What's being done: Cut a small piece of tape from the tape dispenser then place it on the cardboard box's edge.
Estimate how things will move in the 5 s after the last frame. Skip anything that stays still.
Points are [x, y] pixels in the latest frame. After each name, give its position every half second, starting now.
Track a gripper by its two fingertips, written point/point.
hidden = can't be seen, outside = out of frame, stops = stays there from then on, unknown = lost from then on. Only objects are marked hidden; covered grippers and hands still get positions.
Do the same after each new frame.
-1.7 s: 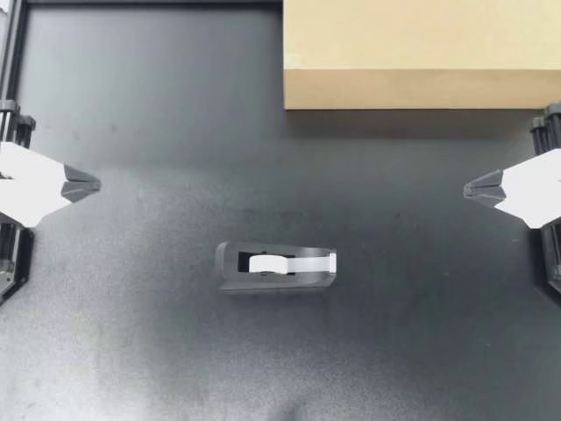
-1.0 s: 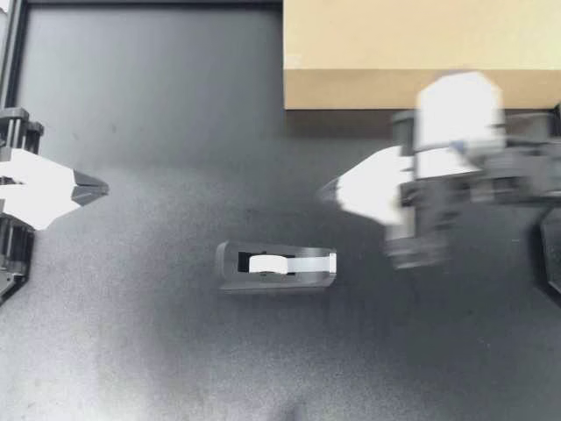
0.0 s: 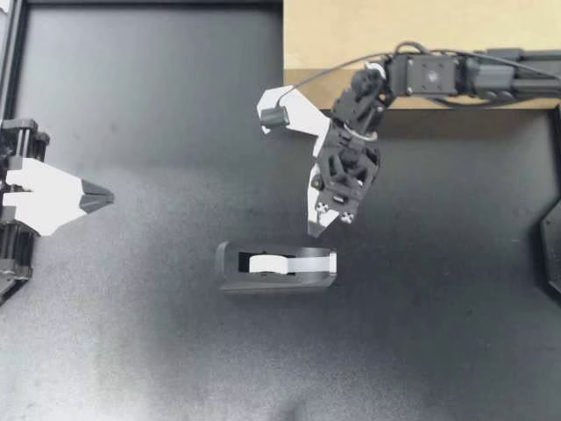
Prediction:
small piece of translucent tape: [314, 264] [314, 264] [315, 264] [316, 265] [317, 265] [333, 262] [353, 259] [354, 252] [350, 243] hidden hidden
robot's left gripper: [104, 193]/[103, 195] [110, 195]/[110, 197] [112, 196]/[111, 198] [112, 196]/[111, 198] [112, 197]/[112, 199] [112, 197]/[112, 199] [112, 197]/[112, 199] [112, 198]/[112, 199] [119, 198]/[119, 205] [157, 186]/[156, 224] [205, 186]/[205, 224]
robot's right gripper: [319, 225]/[319, 225] [307, 236]/[312, 217] [310, 262]/[313, 242] [312, 263]/[313, 255] [315, 259]/[315, 258] [339, 254]/[339, 253] [354, 253]/[354, 252] [359, 255]/[359, 254] [364, 261]/[364, 260] [327, 215]/[327, 213] [276, 198]/[276, 196]

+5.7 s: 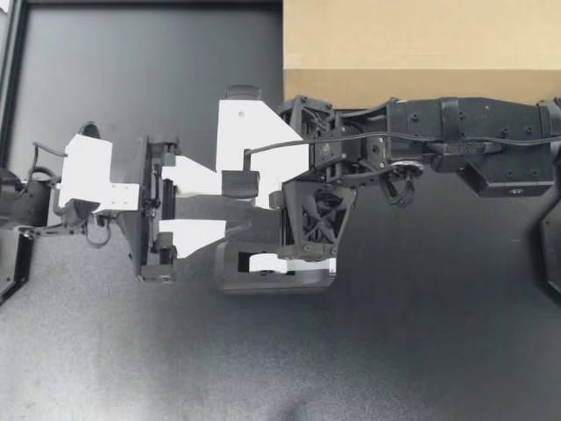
small piece of translucent tape: hidden hidden hidden [257, 181] [287, 88] [288, 70] [288, 56] stops
robot's left gripper: [241, 185]/[242, 223] [242, 195]/[242, 202] [242, 197]/[242, 197] [245, 195]/[245, 195] [274, 80]/[274, 80] [270, 55]/[270, 55] [271, 56]/[271, 56] [271, 58]/[271, 58] [271, 60]/[271, 60] [259, 66]/[279, 62] [238, 107]/[256, 112]
robot's right gripper: [266, 192]/[266, 191] [266, 194]/[266, 192] [266, 201]/[267, 187] [284, 194]/[288, 155] [322, 114]/[333, 84] [328, 64]/[329, 62] [310, 60]/[310, 59] [303, 54]/[303, 53] [298, 46]/[298, 45] [296, 44]/[297, 43] [283, 40]/[284, 39]

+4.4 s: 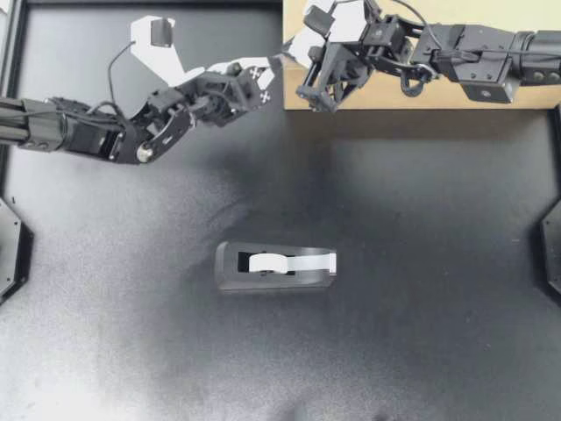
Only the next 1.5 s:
robot's left gripper: [266, 62]/[275, 60] [243, 99]/[262, 100] [238, 136]/[251, 164] [238, 172]/[242, 213]
robot's right gripper: [296, 45]/[297, 44] [289, 29]/[290, 28] [300, 140]/[300, 139] [326, 196]/[326, 195]

